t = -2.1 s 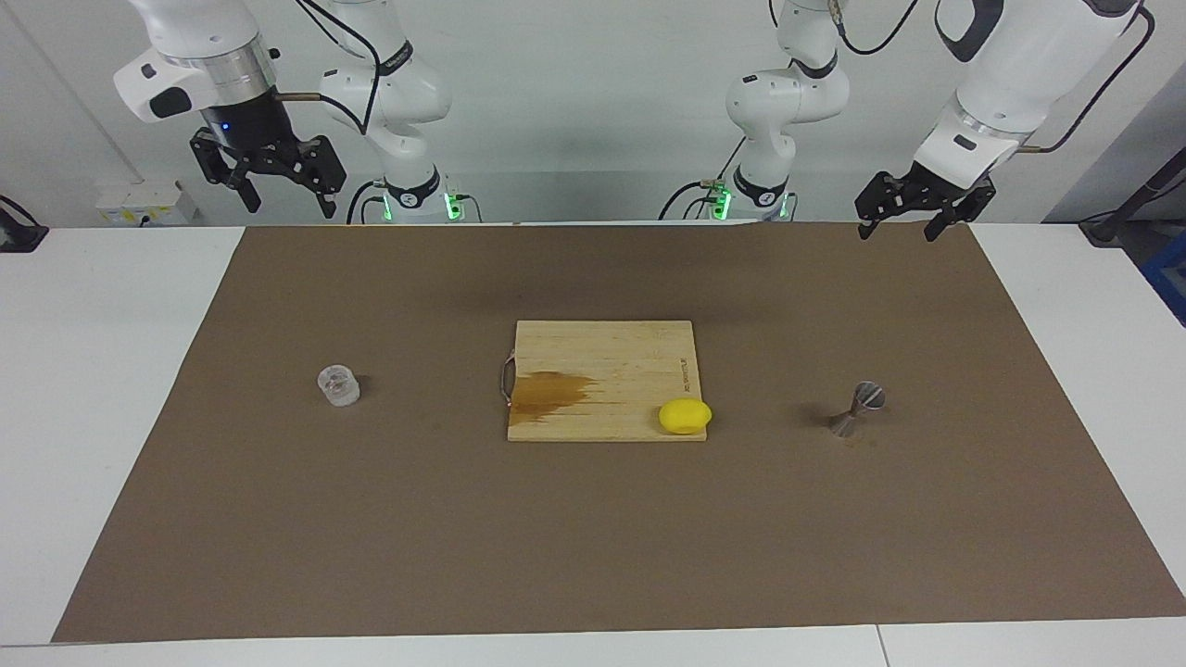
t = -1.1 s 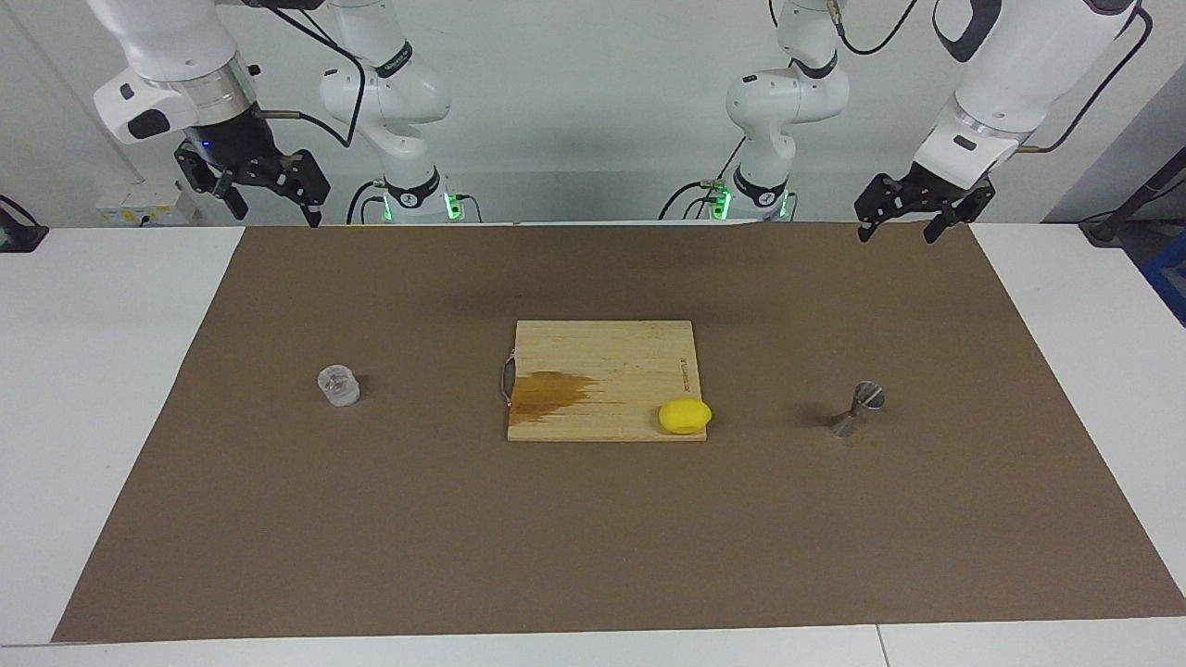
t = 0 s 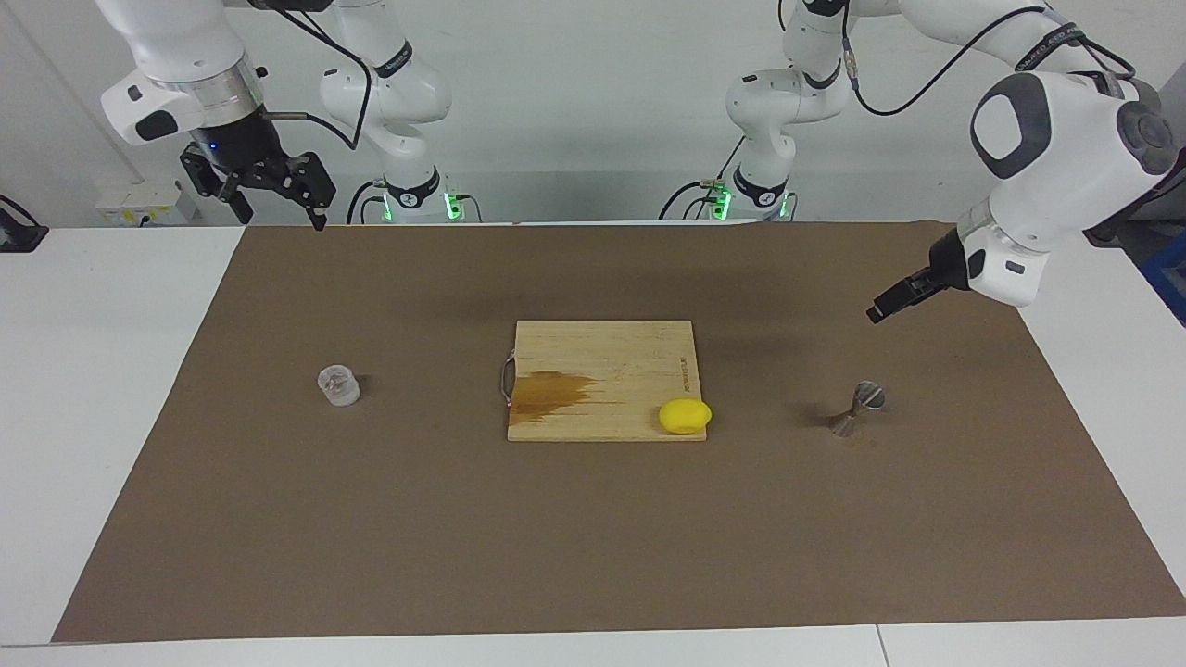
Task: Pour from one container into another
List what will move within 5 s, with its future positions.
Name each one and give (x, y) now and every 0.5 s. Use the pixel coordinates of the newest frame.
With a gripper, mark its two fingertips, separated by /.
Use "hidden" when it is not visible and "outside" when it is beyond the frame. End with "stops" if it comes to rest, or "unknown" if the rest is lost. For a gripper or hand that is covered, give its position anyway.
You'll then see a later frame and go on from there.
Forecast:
metal jigger: (858, 409) (858, 409) (858, 409) (858, 409) (858, 409) (858, 409) (857, 410) (854, 411) (807, 404) (694, 380) (589, 359)
robot's left gripper: (877, 316)/(917, 297) (913, 354)/(896, 314) (923, 380)/(874, 340) (909, 399)/(863, 360) (905, 416)/(857, 379) (895, 419)/(850, 386) (888, 418)/(851, 391) (879, 416)/(853, 397) (827, 413)/(802, 389) (702, 385)/(684, 358) (590, 362)/(574, 338)

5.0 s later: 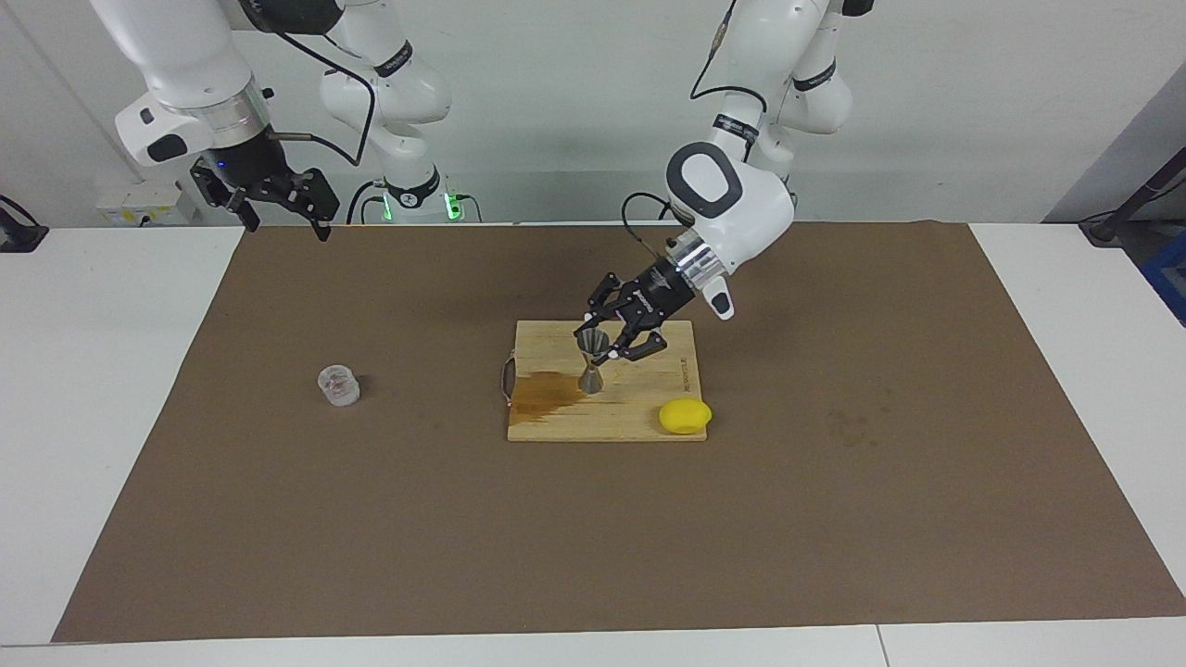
metal jigger: (591, 359) (567, 356) (547, 358) stops
robot's left gripper: (595, 363)/(579, 339) (556, 363)/(542, 339) (543, 365)/(531, 341) (543, 366)/(532, 343) (553, 371)/(533, 332) (570, 377)/(546, 334) (628, 355)/(598, 310) (739, 376)/(698, 338) (840, 382)/(785, 359) (907, 374)/(868, 347) (916, 355)/(915, 329)
robot's right gripper: (257, 226)/(323, 235) (277, 230)/(319, 260) (305, 266)/(311, 308) (303, 320)/(291, 365) (309, 343)/(289, 387) (329, 360)/(308, 401) (341, 363)/(320, 405) (349, 364)/(330, 405) (350, 372)/(338, 401) (351, 377)/(341, 399) (380, 372)/(370, 395)

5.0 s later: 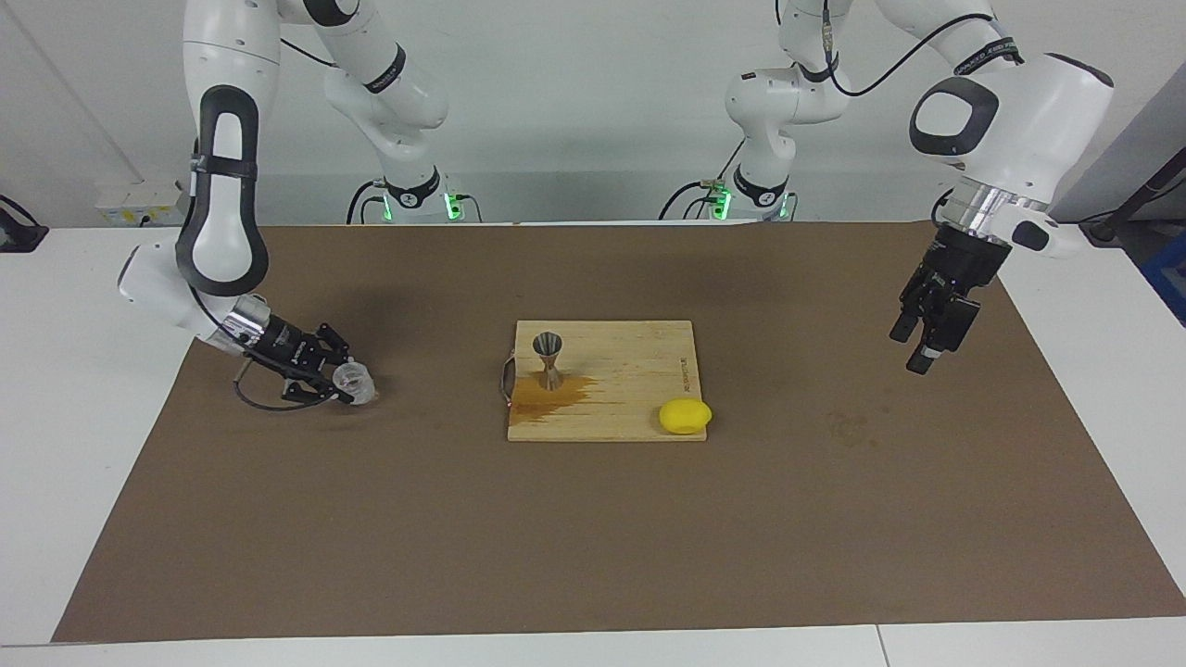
small clear cup: (354, 384) (411, 361) (454, 349) (507, 342) (517, 344) (515, 343) (515, 340) (515, 339) (517, 338) (520, 336) (526, 335)
robot's left gripper: (916, 357)/(912, 331) (884, 317)/(928, 303) (880, 256)/(941, 257) (889, 235)/(954, 236) stops
robot's right gripper: (377, 373)/(367, 396) (423, 354)/(418, 378) (484, 335)/(482, 360) (495, 340)/(496, 364) (514, 340)/(519, 363) (510, 336)/(519, 357) (512, 334)/(524, 355) stops

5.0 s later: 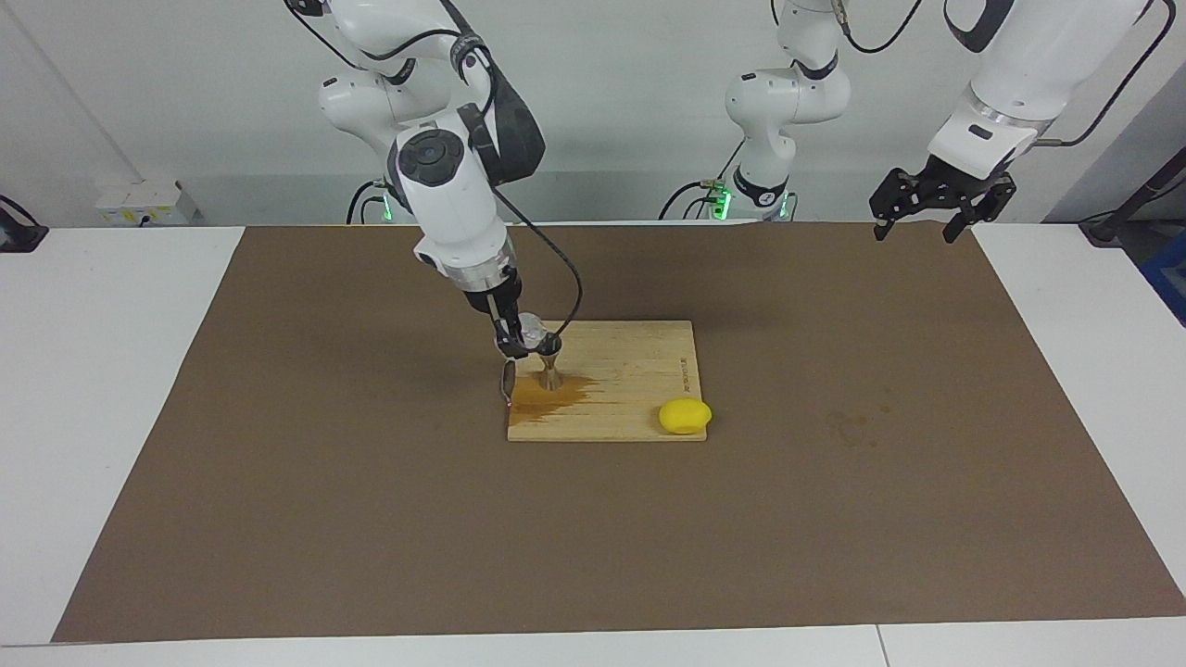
small clear cup: (526, 335) (495, 351) (417, 369) (382, 369) (350, 372) stops
robot's right gripper: (518, 331)/(522, 355) (490, 344)/(491, 370) (422, 362)/(417, 388) (383, 363)/(378, 386) (354, 368)/(350, 390) (356, 366)/(351, 388) (340, 352)/(328, 393) (331, 322)/(325, 362) (369, 319)/(394, 349) (338, 305)/(391, 318) (267, 245)/(334, 253)

